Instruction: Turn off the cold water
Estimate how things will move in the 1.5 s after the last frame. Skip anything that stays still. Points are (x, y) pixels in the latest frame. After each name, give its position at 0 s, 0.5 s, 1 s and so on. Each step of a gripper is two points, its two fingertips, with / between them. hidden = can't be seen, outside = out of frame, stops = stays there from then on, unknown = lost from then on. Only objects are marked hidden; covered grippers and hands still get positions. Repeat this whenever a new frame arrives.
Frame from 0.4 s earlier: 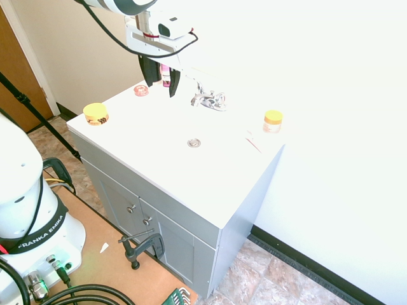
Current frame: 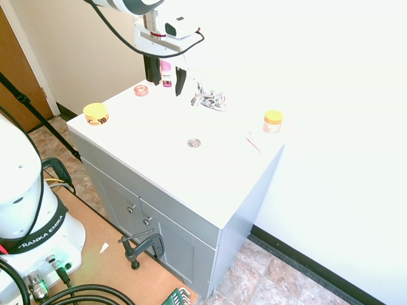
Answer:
gripper: (179, 88)/(160, 76) (220, 90)/(204, 80) (230, 95)/(214, 86) (235, 101)/(219, 92)

